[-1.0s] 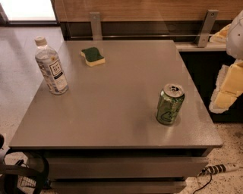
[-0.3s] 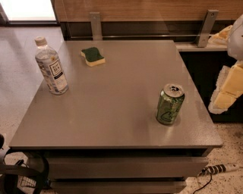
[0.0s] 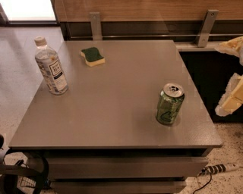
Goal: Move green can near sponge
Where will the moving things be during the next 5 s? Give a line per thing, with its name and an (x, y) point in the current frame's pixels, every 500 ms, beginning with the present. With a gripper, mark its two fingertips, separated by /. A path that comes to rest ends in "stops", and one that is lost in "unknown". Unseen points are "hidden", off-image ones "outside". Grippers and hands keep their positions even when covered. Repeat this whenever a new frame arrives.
green soda can: (170, 104) (170, 104) (170, 104) (170, 104) (170, 104) (170, 104) (169, 102) (168, 102) (167, 101) (172, 83) (168, 54)
robot gripper: (216, 48)/(219, 113) (206, 58)/(212, 116) (196, 59)/(204, 114) (183, 63)/(190, 113) (174, 69)/(175, 115) (170, 74)/(166, 116) (163, 82)/(158, 108) (162, 83)/(157, 105) (160, 84)/(156, 103) (166, 67)/(160, 84) (161, 39)/(156, 54)

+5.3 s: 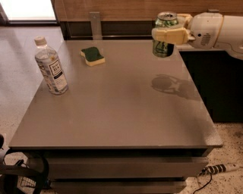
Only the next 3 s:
green soda can: (165, 34) (141, 26) (118, 32) (117, 41) (116, 49) stops
robot gripper: (158, 20)/(153, 33) (135, 12)/(129, 24) (112, 20)/(106, 30) (112, 29)/(107, 38) (112, 38)/(107, 46) stops

